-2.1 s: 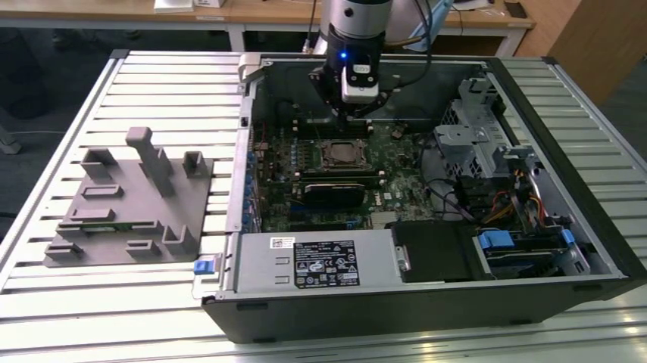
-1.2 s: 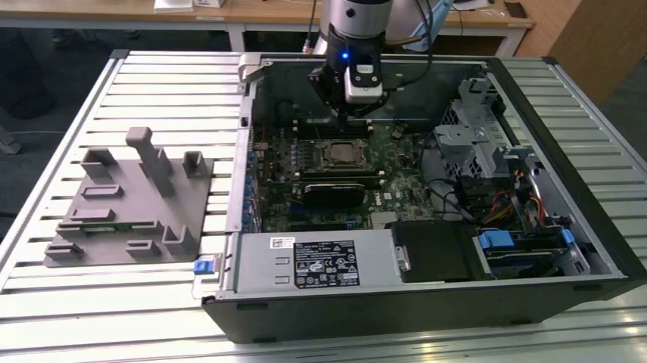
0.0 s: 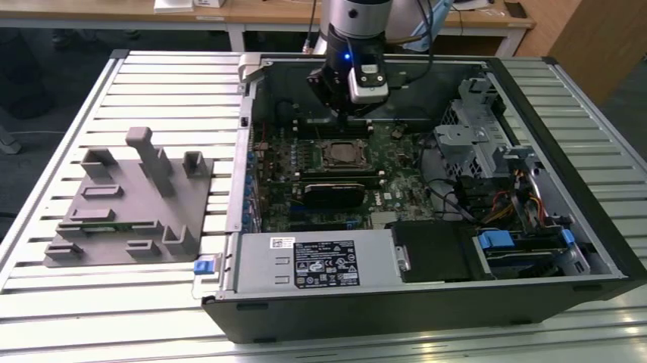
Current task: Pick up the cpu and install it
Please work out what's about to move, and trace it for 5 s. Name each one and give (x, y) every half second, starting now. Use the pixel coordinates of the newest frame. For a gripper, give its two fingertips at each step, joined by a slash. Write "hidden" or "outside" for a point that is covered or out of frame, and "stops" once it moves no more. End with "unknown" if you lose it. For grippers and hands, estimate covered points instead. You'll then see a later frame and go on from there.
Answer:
gripper: (343, 132)/(342, 131) (343, 132)/(342, 132) (343, 132)/(342, 132) (342, 132)/(341, 131) (342, 131)/(341, 131) (342, 131)/(341, 131) (341, 132)/(340, 132) (335, 132)/(334, 132) (331, 132)/(330, 132) stops

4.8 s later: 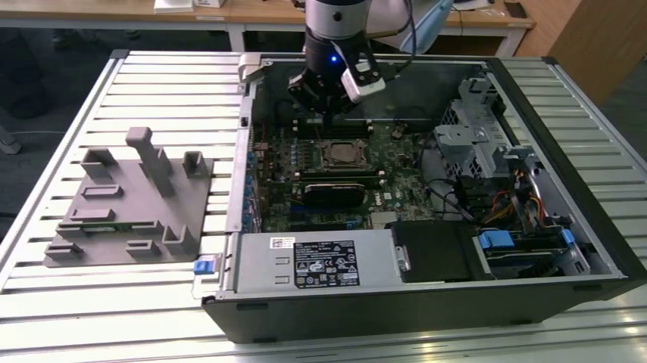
gripper: (328, 132)/(327, 132) (327, 132)/(326, 132) (324, 132)/(323, 132) (320, 132)/(319, 132) (314, 132)/(313, 132) (311, 131)/(310, 131) (308, 129)/(307, 129) (306, 127)/(305, 127) (306, 126)/(305, 126) (307, 125)/(306, 125) (312, 125)/(311, 125)

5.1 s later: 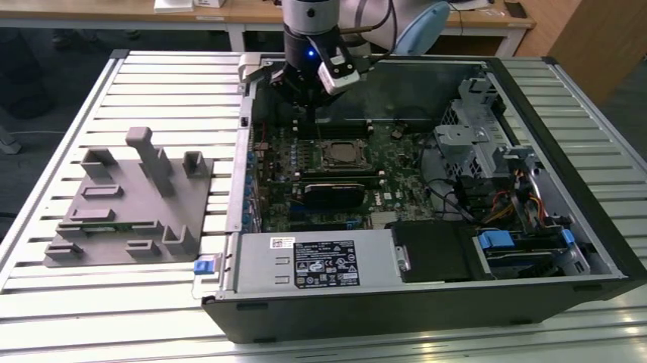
thin metal CPU socket lever: (318, 130) (320, 129) (321, 129) (322, 129) (324, 129) (325, 129) (329, 130) (335, 131) stops
gripper: (312, 125)/(311, 125) (314, 125)/(313, 125) (315, 125)/(314, 125) (316, 125)/(315, 125) (318, 125)/(317, 125) (321, 125)/(320, 125) (326, 125)/(325, 125) stops

